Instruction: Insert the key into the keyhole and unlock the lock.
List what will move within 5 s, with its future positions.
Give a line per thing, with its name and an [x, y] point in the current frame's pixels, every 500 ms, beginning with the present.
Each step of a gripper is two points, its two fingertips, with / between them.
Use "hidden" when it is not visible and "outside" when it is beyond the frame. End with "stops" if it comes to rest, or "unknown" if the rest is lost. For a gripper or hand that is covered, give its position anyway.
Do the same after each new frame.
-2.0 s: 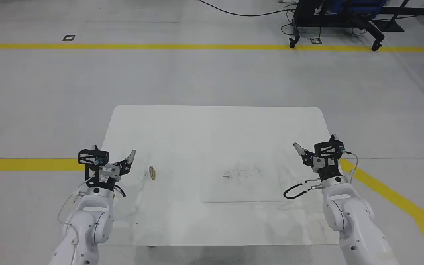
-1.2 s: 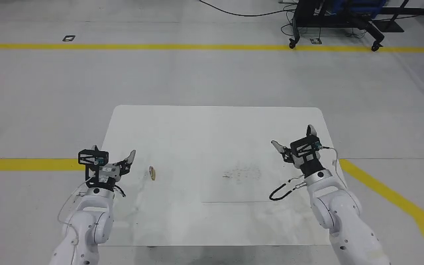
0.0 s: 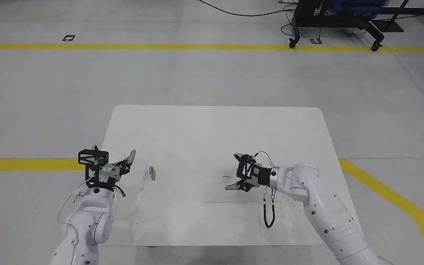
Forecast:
small silver key: [227, 176] [227, 176] hidden [225, 165] [221, 160] [223, 156] [225, 152] [227, 148] [217, 153] [207, 158] [202, 160]
robot's left gripper: [96, 148]/[138, 152] [96, 148]/[138, 152] [96, 148]/[138, 152] [96, 148]/[138, 152] [96, 148]/[138, 152] [94, 147]/[137, 152] [162, 147]/[165, 152] [169, 152]/[169, 157] [188, 153]/[191, 175] [194, 153]/[196, 168] [199, 160]/[200, 167]
robot's right gripper: [226, 191]/[236, 155] [223, 192]/[226, 166] [223, 173]/[223, 173] [222, 164]/[222, 163] [220, 157]/[220, 157] [232, 145]/[232, 145] [233, 143]/[233, 143] [233, 143]/[233, 142] [215, 145]/[215, 145] [205, 154]/[205, 154] [203, 152]/[203, 152]

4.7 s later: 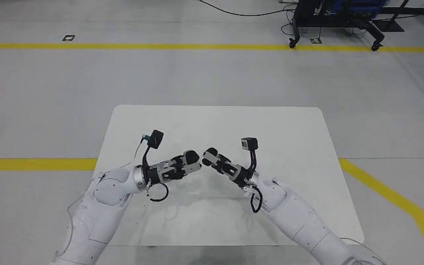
small silver key: [203, 160] [201, 159] [196, 154] [191, 149] [195, 157] [199, 167] [203, 177] [213, 176] [231, 158] stops
robot's left gripper: [198, 157]/[199, 167] [200, 160]/[200, 162] [200, 158]/[200, 158] [187, 148]/[187, 148] [196, 167]/[196, 168] [206, 182]/[206, 182] [205, 183]/[206, 183] [202, 174]/[203, 180] [196, 168]/[197, 187] [189, 162]/[194, 180] [174, 155]/[185, 174]
robot's right gripper: [203, 153]/[203, 153] [202, 153]/[202, 153] [203, 155]/[202, 154] [210, 161]/[205, 155] [208, 180]/[210, 163] [210, 182]/[212, 172] [208, 181]/[209, 177] [209, 178]/[209, 178] [234, 157]/[234, 157] stops

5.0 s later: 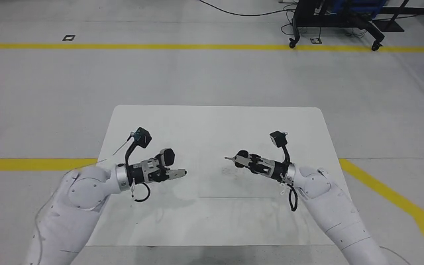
small silver key: [231, 158] [231, 158] [231, 158] [231, 158] [231, 158] [231, 158] [231, 158] [231, 158] [231, 158] [231, 158] [227, 144]
brass padlock: hidden hidden [152, 173] [152, 173] [152, 173] [152, 173] [153, 172] [153, 170] [166, 163] [182, 154] [193, 160]
robot's left gripper: [174, 155]/[185, 174] [138, 161]/[170, 177] [136, 166]/[166, 177] [142, 169]/[165, 177] [146, 168]/[160, 173] [147, 168]/[159, 172] [154, 170]/[155, 170] [154, 169]/[154, 169] [154, 169]/[155, 169] [179, 150]/[180, 150] [190, 156]/[190, 156]
robot's right gripper: [234, 157]/[234, 157] [234, 157]/[234, 157] [234, 157]/[234, 157] [234, 157]/[234, 157] [234, 157]/[234, 157] [234, 157]/[234, 157] [234, 157]/[234, 157] [234, 157]/[234, 157] [234, 157]/[234, 157] [234, 157]/[234, 157] [232, 144]/[232, 144]

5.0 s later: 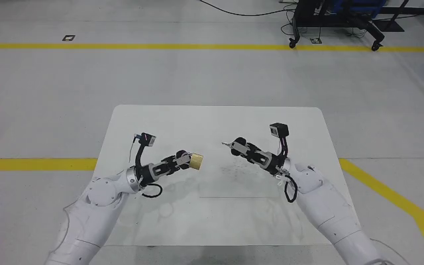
small silver key: [227, 144] [213, 151] [201, 154] [200, 150] [200, 152] [206, 150] [214, 151] [219, 148] [217, 147] [214, 145] [211, 145]
brass padlock: [193, 160] [193, 159] [194, 160] [193, 165] [186, 160] [189, 153] [191, 144] [193, 137] [198, 137] stops
robot's left gripper: [190, 156]/[190, 156] [191, 160]/[191, 161] [191, 155]/[191, 155] [193, 160]/[193, 160] [189, 154]/[189, 154] [195, 141]/[195, 141] [195, 133]/[195, 133] [195, 130]/[195, 130] [203, 129]/[203, 129] stops
robot's right gripper: [232, 144]/[232, 144] [212, 145]/[212, 144] [207, 153]/[207, 152] [202, 150]/[202, 150] [204, 150]/[204, 150] [216, 149]/[216, 149] [219, 148]/[219, 148] [224, 149]/[224, 149] [217, 150]/[217, 150] [217, 145]/[217, 146] [215, 145]/[215, 145]

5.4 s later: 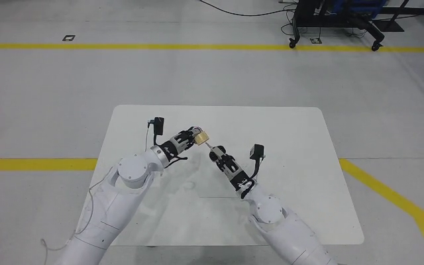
small silver key: [209, 146] [208, 146] [207, 145] [206, 143] [202, 140] [205, 150] [204, 148] stops
brass padlock: [200, 136] [200, 136] [201, 136] [201, 137] [197, 134] [200, 145] [198, 143] stops
robot's left gripper: [200, 129]/[201, 129] [200, 129]/[200, 129] [201, 129]/[201, 129] [203, 131]/[203, 131] [198, 127]/[198, 126] [203, 140]/[203, 140] [204, 140]/[204, 140] [203, 138]/[203, 138] stops
robot's right gripper: [213, 147]/[213, 147] [212, 146]/[212, 146] [210, 145]/[210, 145] [208, 142]/[208, 142] [211, 139]/[209, 150] [229, 134]/[213, 146] [206, 141]/[206, 141] [207, 143]/[207, 144] [212, 140]/[212, 140] [210, 143]/[202, 154] [210, 140]/[201, 153]

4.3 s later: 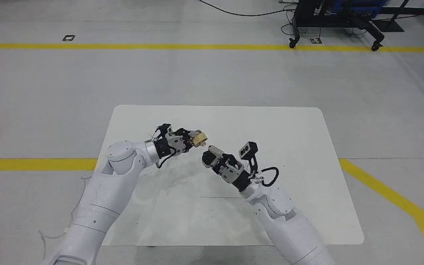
small silver key: [203, 143] [203, 144] [204, 146] [204, 142] [202, 142] [204, 144] [206, 146] [205, 146] [205, 146] [208, 150] [214, 158]
brass padlock: [199, 138] [199, 139] [200, 141] [199, 137] [198, 134] [200, 135] [201, 137] [201, 138] [201, 137] [204, 140] [211, 149]
robot's right gripper: [211, 144]/[204, 153] [212, 139]/[202, 152] [205, 143]/[202, 148] [206, 143]/[206, 143] [215, 136]/[215, 137] [242, 126]/[216, 148] [206, 153]/[220, 148] [197, 160]/[212, 147] [199, 152]/[209, 145] [206, 147]/[206, 147] [207, 149]/[216, 144]

